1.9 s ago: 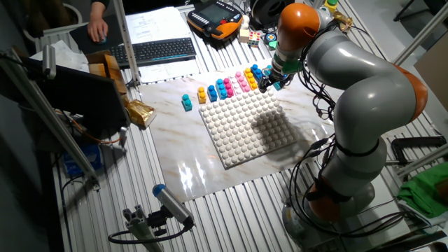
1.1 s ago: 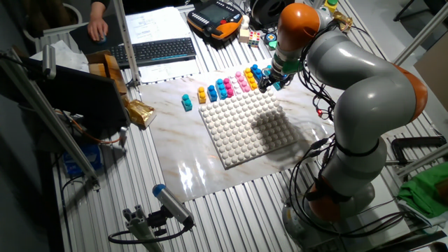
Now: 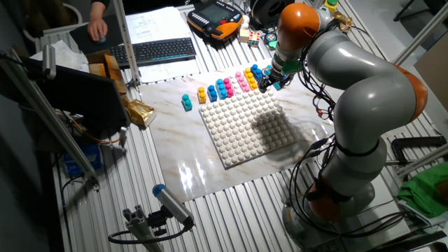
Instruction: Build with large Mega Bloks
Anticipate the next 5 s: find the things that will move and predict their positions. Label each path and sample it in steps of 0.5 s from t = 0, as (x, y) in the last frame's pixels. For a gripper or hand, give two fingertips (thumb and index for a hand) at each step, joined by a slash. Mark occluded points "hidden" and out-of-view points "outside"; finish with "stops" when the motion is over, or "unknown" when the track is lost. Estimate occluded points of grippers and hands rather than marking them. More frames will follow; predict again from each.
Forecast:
robot gripper: (262, 92)/(279, 87) (267, 93)/(278, 90) (270, 92)/(273, 92) (271, 92)/(273, 91) (271, 92)/(274, 91) (271, 92)/(274, 91) (271, 92)/(274, 91) (270, 92)/(274, 91) (271, 90)/(275, 89) (275, 82)/(278, 82) (277, 76)/(280, 75)
human hand: (106, 34)/(102, 39) (108, 34)/(104, 39) (109, 33)/(106, 38) (109, 33)/(106, 38) (109, 32)/(105, 38) (118, 23)/(115, 31) (131, 17)/(129, 26) (134, 19)/(133, 27) stops

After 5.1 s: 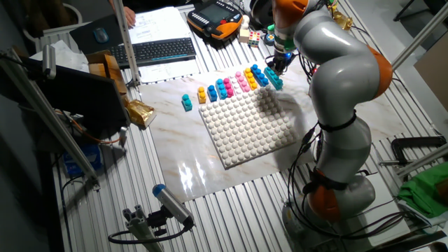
robot gripper: (278, 75)/(281, 74) (278, 75)/(281, 74) (276, 71)/(280, 70) (272, 71)/(278, 69) (271, 73)/(278, 71) (270, 72)/(277, 70) (270, 72)/(277, 70) (269, 76)/(276, 73) (268, 78)/(275, 76) (268, 79)/(275, 76) (272, 76)/(279, 74)

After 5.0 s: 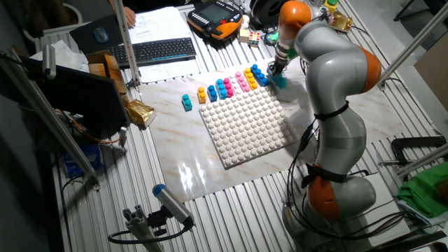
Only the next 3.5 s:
long teal block: (277, 78) (279, 79) (273, 86) (270, 90) (267, 95) stops
robot gripper: (272, 76)/(279, 74) (274, 77)/(281, 75) (269, 84)/(275, 81) (266, 88)/(272, 86) (262, 93)/(269, 91) (262, 95)/(268, 93) (260, 94)/(271, 90) (259, 90)/(274, 86)

